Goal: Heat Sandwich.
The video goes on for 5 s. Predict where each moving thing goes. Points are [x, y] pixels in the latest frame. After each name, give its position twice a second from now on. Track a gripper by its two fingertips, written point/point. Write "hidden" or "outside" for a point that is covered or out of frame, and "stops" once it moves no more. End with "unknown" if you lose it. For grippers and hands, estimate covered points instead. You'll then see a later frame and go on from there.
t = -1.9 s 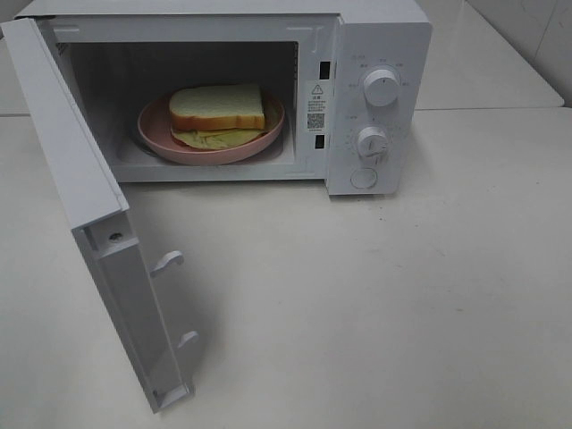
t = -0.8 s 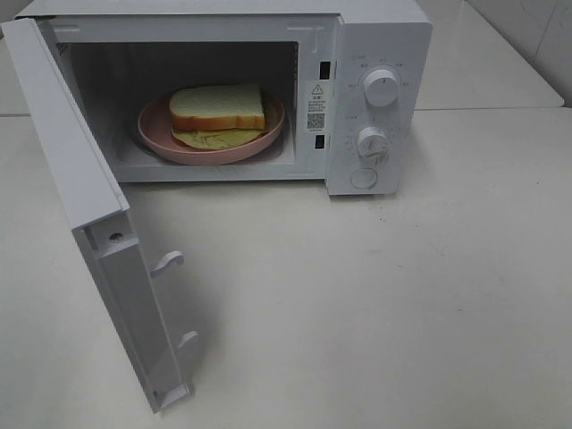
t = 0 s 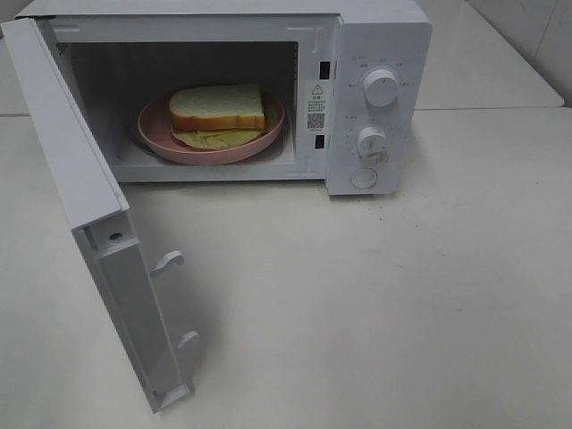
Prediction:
white microwave door: [97, 206] [97, 206] [97, 206] [97, 206] [97, 206] [97, 206] [97, 206] [97, 205] [109, 198] [154, 167] [174, 138]
left gripper: outside outside outside outside outside outside outside outside [61, 159]/[67, 169] [136, 149]/[142, 157] [198, 110]/[206, 116]

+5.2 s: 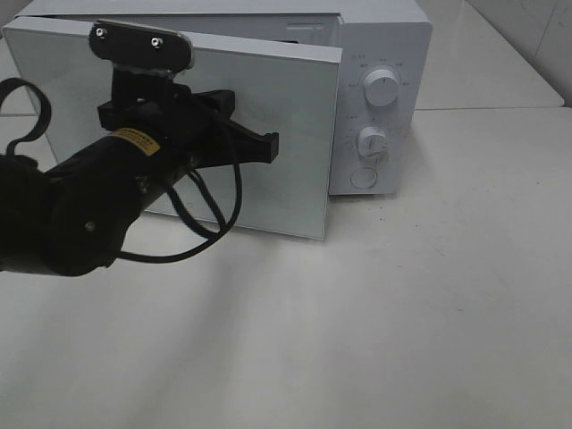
white microwave door: [182, 126] [183, 114] [183, 110] stops
left gripper: [223, 95]/[231, 99] [261, 80]/[269, 83] [273, 81]/[281, 84] [265, 87]/[273, 89] [266, 98]/[274, 101] [268, 109]/[276, 112] [266, 160]/[275, 161] [251, 248]/[259, 236] [134, 218]/[142, 206] outside outside

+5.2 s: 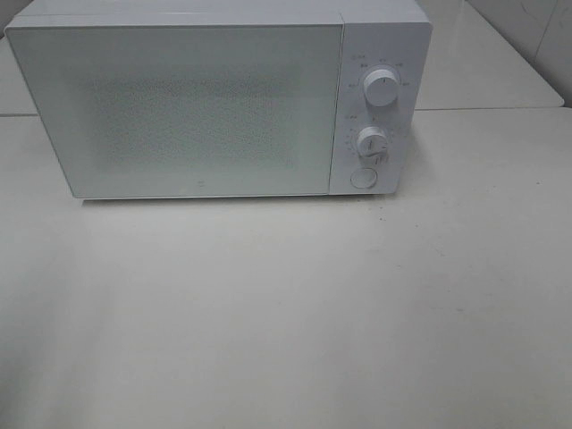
right gripper: outside outside outside outside outside outside outside outside outside [497, 127]/[559, 124] [452, 147]/[524, 147]

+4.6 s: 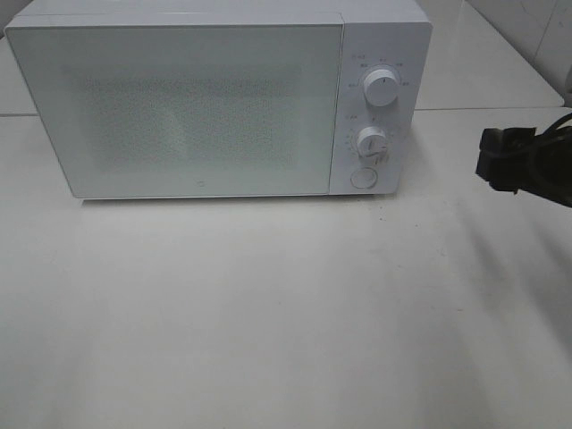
right gripper: [485, 136]/[552, 136] [440, 151]/[513, 151] [400, 161]/[476, 161] [384, 157]/[459, 157] [370, 144]/[439, 145] [351, 138]/[413, 139] [341, 138]/[399, 139] [346, 137]/[396, 139] [354, 137]/[389, 140] [358, 135]/[386, 145] [363, 131]/[380, 152]

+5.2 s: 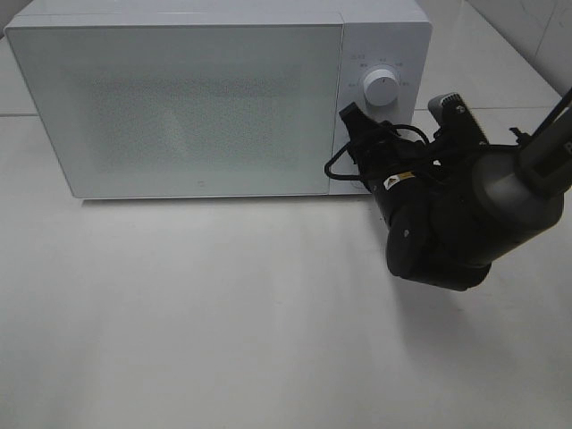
right gripper: [366, 130]/[378, 155] [373, 128]/[371, 156] [375, 126]/[367, 169] [377, 124]/[363, 181] [375, 126]/[362, 194] [360, 141]/[372, 213] [339, 164]/[376, 226] [321, 232]/[355, 228] [391, 289]/[430, 243] [486, 322]/[544, 258] outside

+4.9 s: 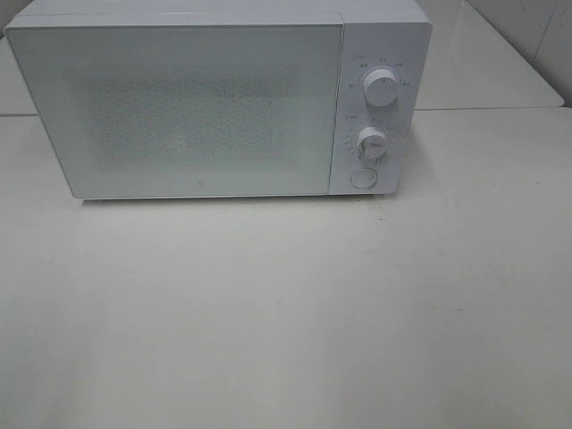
right gripper: outside outside outside outside outside outside outside [501, 141]/[558, 140] [451, 162]/[522, 165] [403, 174]/[475, 176] [371, 182]/[445, 183]

